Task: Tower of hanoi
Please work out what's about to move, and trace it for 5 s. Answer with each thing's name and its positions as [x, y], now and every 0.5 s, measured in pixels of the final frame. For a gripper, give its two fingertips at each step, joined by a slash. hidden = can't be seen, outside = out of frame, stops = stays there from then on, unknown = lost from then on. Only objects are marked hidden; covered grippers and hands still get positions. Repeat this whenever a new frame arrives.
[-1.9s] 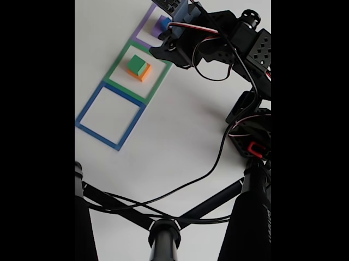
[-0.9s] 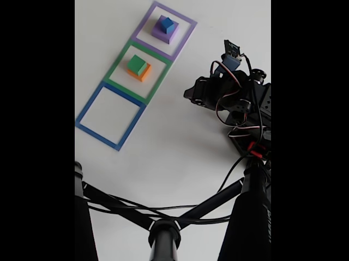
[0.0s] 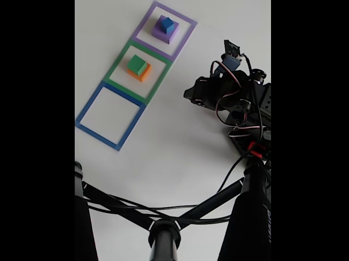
black robot gripper: [184, 96]/[186, 92] [184, 96]/[186, 92] [184, 96]/[186, 92] [184, 96]/[186, 92] [183, 91]/[185, 88] [180, 63]/[181, 59] [190, 16]/[192, 12] [219, 18]/[232, 11] [192, 24]/[217, 11] [173, 31]/[196, 17] [161, 34]/[183, 20]

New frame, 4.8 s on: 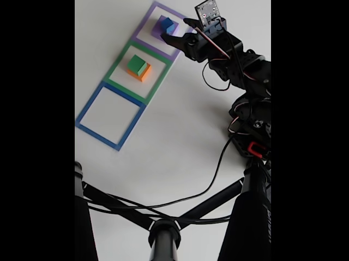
small blue cube: [167, 25] [167, 25] [167, 25] [167, 25] [168, 25] [170, 23] [172, 17] [174, 10] [181, 14] [178, 28] [162, 39]
black robot gripper: [161, 35]/[184, 20] [160, 33]/[182, 19] [158, 32]/[181, 17] [156, 35]/[176, 20] [160, 30]/[175, 19] [164, 27]/[175, 19] [167, 21]/[176, 14] [168, 15]/[178, 8] [174, 21]/[185, 10] [172, 36]/[184, 23] [158, 46]/[168, 32]

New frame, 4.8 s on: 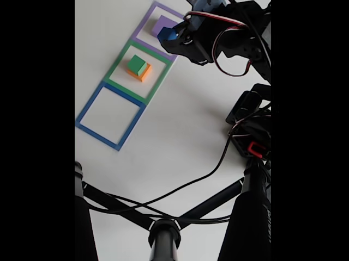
small blue cube: [167, 36] [156, 43] [145, 51] [138, 56] [138, 59] stops
black robot gripper: [162, 43]/[173, 29] [151, 50]/[161, 37] [141, 57]/[149, 45] [134, 62]/[142, 50] [135, 63]/[141, 51] [131, 64]/[142, 49] [129, 52]/[144, 32] [178, 9]/[184, 3] [220, 11]/[223, 7] [202, 20]/[218, 11] [184, 29]/[213, 14]

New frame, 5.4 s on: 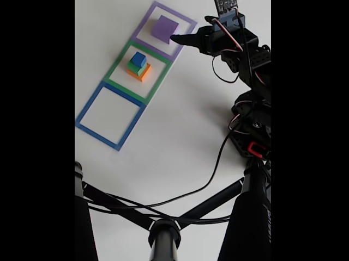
large purple block: [165, 29] [165, 29] [165, 29] [165, 29] [165, 29] [165, 29] [166, 27] [167, 21] [166, 18] hidden [152, 13]
black robot gripper: [171, 37]/[205, 18] [164, 42]/[197, 21] [159, 45]/[190, 22] [156, 45]/[186, 22] [151, 45]/[180, 21] [151, 42]/[178, 20] [156, 35]/[179, 21] [158, 31]/[179, 19] [157, 23]/[178, 12] [153, 5]/[173, 0] [147, 28]/[167, 4]

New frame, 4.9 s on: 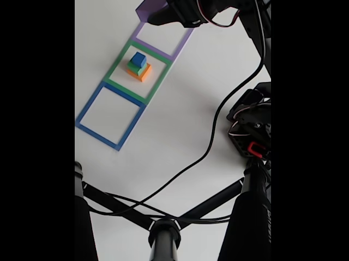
large purple block: [153, 6] [147, 42] [130, 88] [117, 104] [107, 111] [107, 112] [109, 113] stops
black robot gripper: [148, 21]/[168, 0] [143, 59]/[162, 22] [130, 104]/[137, 68] [117, 118]/[122, 87] [108, 123]/[113, 97] [108, 125]/[112, 99] [110, 126]/[114, 101] [109, 129]/[113, 101] [106, 121]/[109, 94] [121, 90]/[124, 75] [147, 68]/[152, 55]

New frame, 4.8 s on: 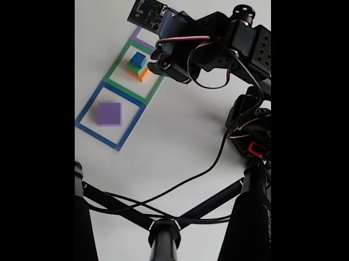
black robot gripper: [148, 65]/[151, 57] [144, 71]/[154, 53] [140, 78]/[156, 49] [136, 80]/[154, 49] [128, 78]/[146, 48] [125, 74]/[142, 47] [125, 71]/[140, 47] [128, 77]/[143, 54] [130, 74]/[142, 55] [133, 68]/[141, 55] [129, 64]/[137, 52]

